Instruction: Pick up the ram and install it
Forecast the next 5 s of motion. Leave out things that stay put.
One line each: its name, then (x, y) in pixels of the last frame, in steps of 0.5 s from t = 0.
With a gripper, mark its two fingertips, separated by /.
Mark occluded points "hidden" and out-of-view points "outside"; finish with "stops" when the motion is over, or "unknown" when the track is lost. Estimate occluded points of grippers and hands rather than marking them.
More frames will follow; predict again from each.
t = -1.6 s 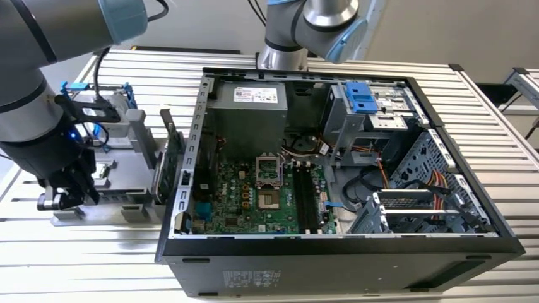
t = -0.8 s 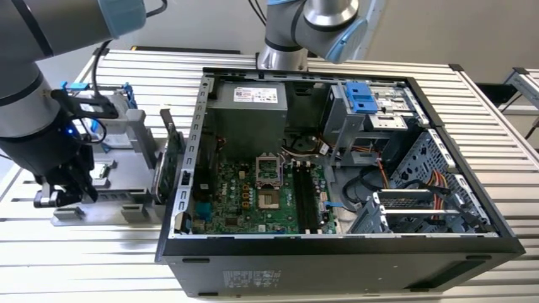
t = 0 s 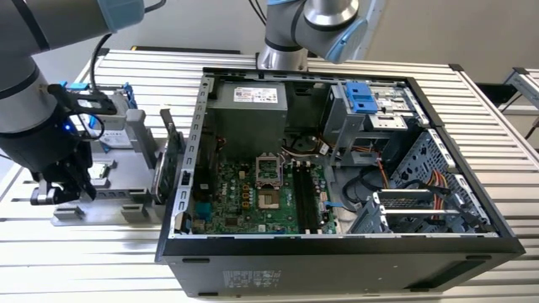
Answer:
RAM stick: (88, 196) (86, 194) (85, 193) (84, 191) (83, 189) (81, 187) (79, 185) (77, 182) (75, 179) (72, 176) (70, 172)
gripper: (88, 196)/(88, 196) (87, 195)/(87, 195) (86, 193)/(86, 193) (84, 191)/(84, 191) (83, 190)/(83, 190) (82, 188)/(82, 188) (81, 187)/(81, 187) (79, 184)/(79, 184) (76, 181)/(76, 181) (74, 177)/(74, 177) (71, 174)/(71, 174)

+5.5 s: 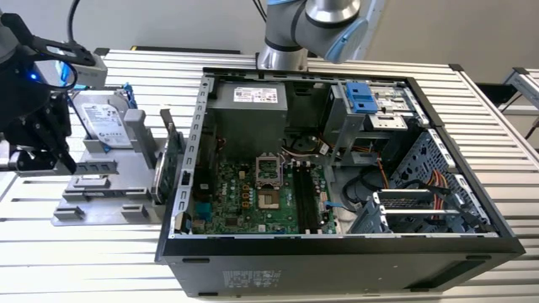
RAM stick: (67, 169) (64, 166) (61, 163) (59, 160) (56, 157) (53, 153) (51, 150) (48, 146) (46, 143) (43, 140) (40, 136)
gripper: (68, 170)/(68, 170) (66, 167)/(66, 167) (63, 164)/(63, 164) (60, 161)/(60, 161) (58, 157)/(58, 157) (55, 154)/(55, 154) (52, 150)/(52, 150) (50, 147)/(50, 147) (48, 144)/(48, 144) (45, 141)/(45, 141) (43, 137)/(43, 137)

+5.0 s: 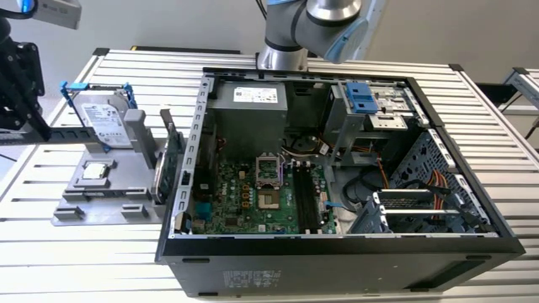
RAM stick: (40, 136) (37, 134) (35, 130) (35, 129) (35, 128) (35, 127) (39, 127) (43, 127) (48, 127) (52, 127) (56, 127)
gripper: (43, 137)/(43, 137) (40, 134)/(40, 134) (38, 131)/(38, 131) (36, 128)/(36, 128) (35, 128)/(35, 128) (36, 128)/(36, 128) (40, 128)/(40, 128) (45, 128)/(45, 128) (49, 128)/(49, 128) (54, 128)/(54, 128) (59, 128)/(59, 128)

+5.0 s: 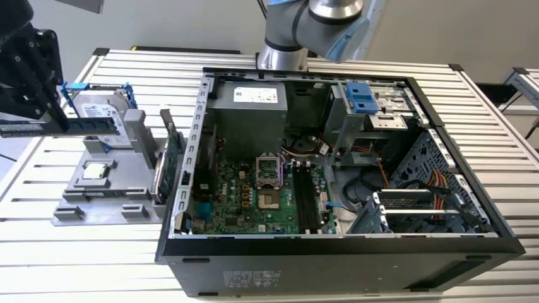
RAM stick: (56, 127) (61, 127) (65, 127) (69, 127) (73, 127) (77, 127) (82, 127) (87, 127) (92, 127) (96, 128) (101, 128)
gripper: (59, 128)/(59, 128) (64, 128)/(64, 128) (68, 128)/(68, 128) (72, 128)/(72, 128) (76, 128)/(76, 128) (81, 128)/(81, 128) (87, 128)/(87, 128) (92, 128)/(92, 128) (97, 128)/(97, 128) (102, 128)/(102, 128) (107, 128)/(107, 128)

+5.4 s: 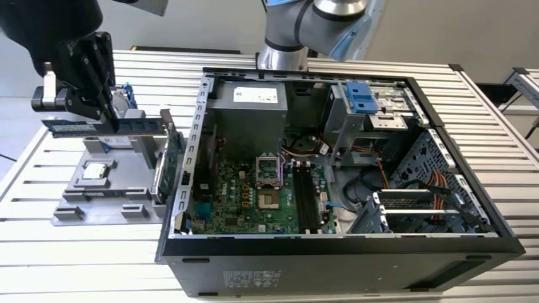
RAM stick: (105, 128) (109, 128) (114, 128) (119, 128) (123, 128) (127, 128) (131, 128) (136, 128) (141, 128) (146, 128) (150, 128)
gripper: (110, 128)/(110, 128) (114, 128)/(114, 128) (118, 128)/(118, 128) (123, 128)/(123, 128) (127, 128)/(127, 128) (130, 128)/(130, 128) (135, 128)/(135, 128) (140, 128)/(140, 128) (145, 129)/(145, 129) (151, 129)/(151, 129) (155, 129)/(155, 129)

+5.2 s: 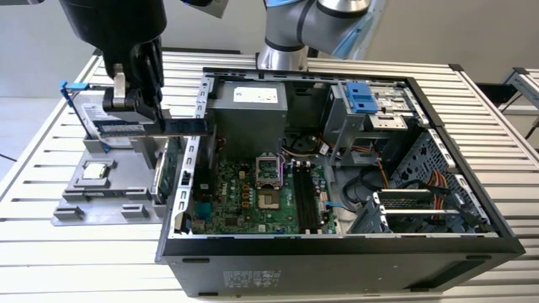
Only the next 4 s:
RAM stick: (152, 128) (157, 128) (161, 128) (167, 128) (172, 129) (176, 129) (180, 129) (185, 129) (188, 129)
gripper: (157, 129)/(157, 129) (162, 129)/(162, 129) (166, 129)/(166, 129) (171, 129)/(171, 129) (176, 129)/(176, 129) (180, 129)/(180, 129) (184, 129)/(184, 129) (188, 129)/(188, 129) (193, 129)/(193, 129)

